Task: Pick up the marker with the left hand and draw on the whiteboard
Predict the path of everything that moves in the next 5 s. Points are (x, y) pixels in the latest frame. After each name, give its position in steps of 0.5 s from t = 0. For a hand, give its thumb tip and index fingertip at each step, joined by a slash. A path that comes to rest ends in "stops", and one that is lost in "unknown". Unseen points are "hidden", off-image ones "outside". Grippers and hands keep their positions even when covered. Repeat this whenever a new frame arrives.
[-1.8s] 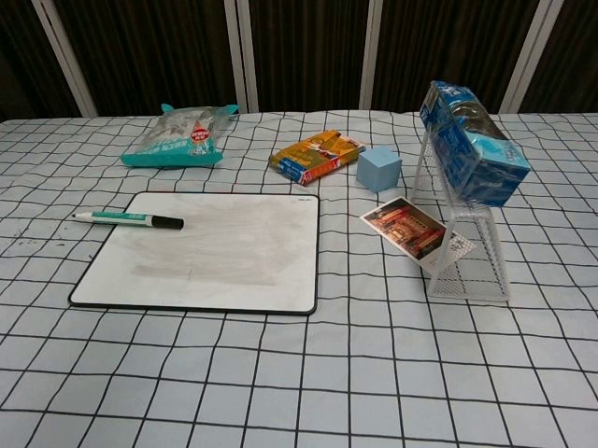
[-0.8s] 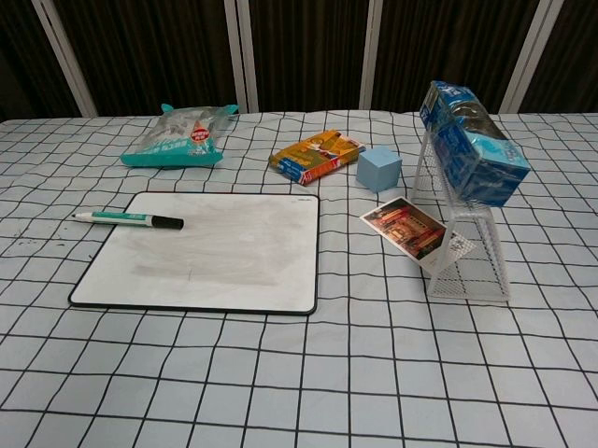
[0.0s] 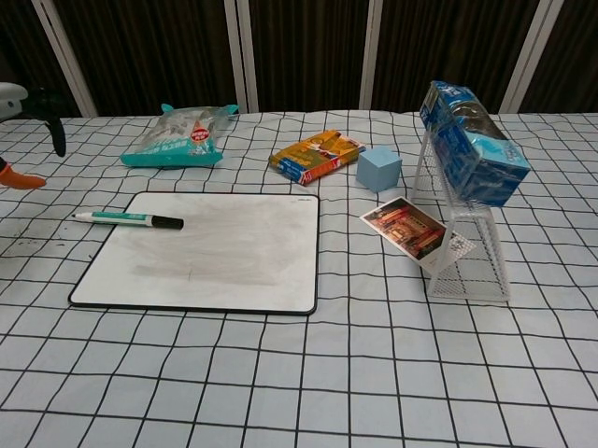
green and white marker with black cap: (129, 220) (129, 220) (129, 220) (133, 219) (156, 202) (202, 146) (230, 138) (233, 146) (237, 164) (246, 169) (252, 174)
left robot hand: (44, 183)/(62, 155) (110, 208)/(121, 191) (127, 222)/(136, 204) (144, 230)/(151, 213) (166, 207)/(168, 191) (210, 146)/(205, 129) (238, 137)/(230, 120) (240, 144)/(233, 128) (245, 162)/(238, 147) (253, 167)/(247, 151) (259, 172)/(254, 156)

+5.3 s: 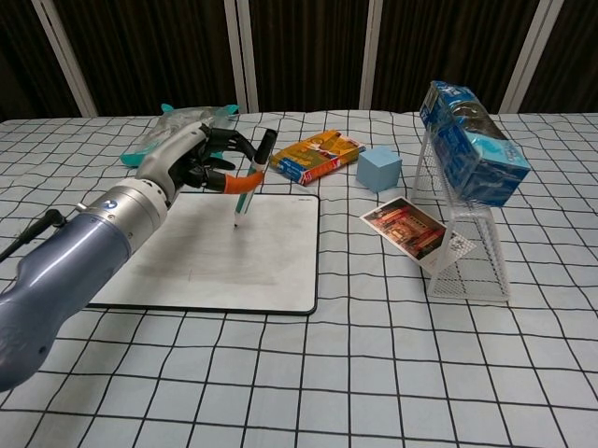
green and white marker with black cap: (254, 177) (255, 187) (255, 184) (257, 170) (269, 181) (268, 188) (260, 191) (229, 179) (195, 122) (141, 120) (97, 185)
left robot hand: (262, 175)/(256, 160) (264, 185)/(258, 169) (263, 183)/(257, 166) (265, 170)/(260, 153) (277, 182)/(274, 166) (276, 189)/(274, 173) (269, 193)/(266, 177) (238, 180)/(237, 165) (203, 121)/(197, 102) (150, 124)/(146, 103) (106, 191)/(108, 173)

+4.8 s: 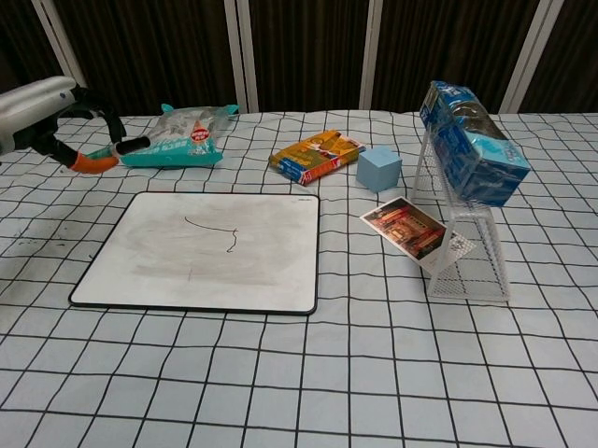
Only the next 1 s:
green and white marker with black cap: (107, 154) (82, 231) (85, 247)
left robot hand: (117, 161)/(118, 143) (90, 237)/(94, 219) (75, 243)/(97, 177)

